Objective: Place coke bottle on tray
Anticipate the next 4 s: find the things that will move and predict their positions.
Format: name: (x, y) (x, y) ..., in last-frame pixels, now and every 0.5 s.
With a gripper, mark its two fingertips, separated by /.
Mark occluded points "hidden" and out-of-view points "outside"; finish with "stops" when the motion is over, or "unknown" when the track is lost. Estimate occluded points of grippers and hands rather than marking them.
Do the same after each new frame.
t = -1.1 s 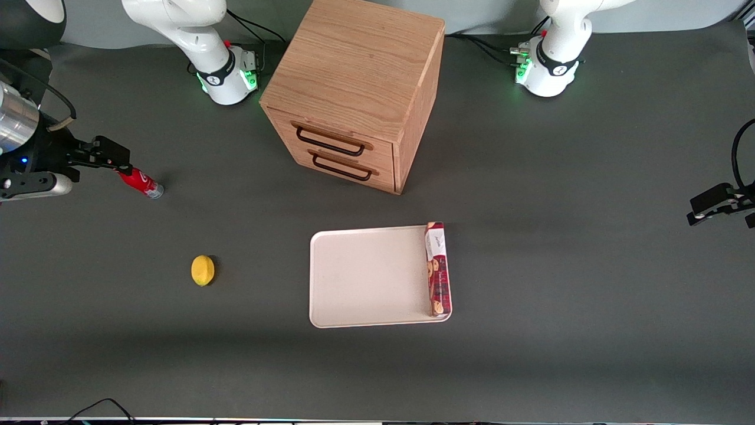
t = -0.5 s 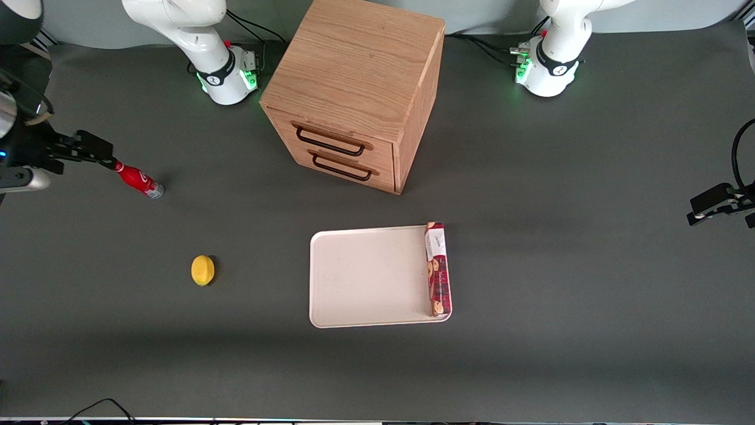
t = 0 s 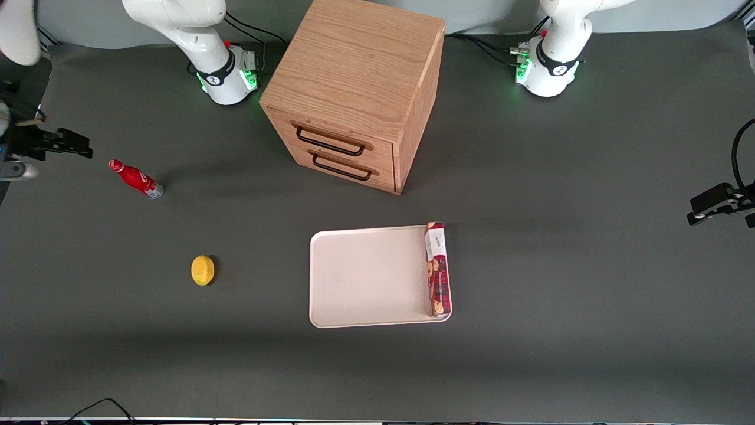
red coke bottle: (139, 181) (139, 181) (139, 181) (145, 183) (152, 186) (168, 194) (224, 217) (280, 240) (326, 259)
left gripper: (90, 141)/(92, 155) (124, 150)/(126, 162) (127, 152)/(130, 166) (131, 151)/(131, 166) (135, 149)/(131, 166) (151, 154)/(146, 171) (215, 185)/(211, 201) (280, 217)/(277, 230) (332, 242)/(330, 254)

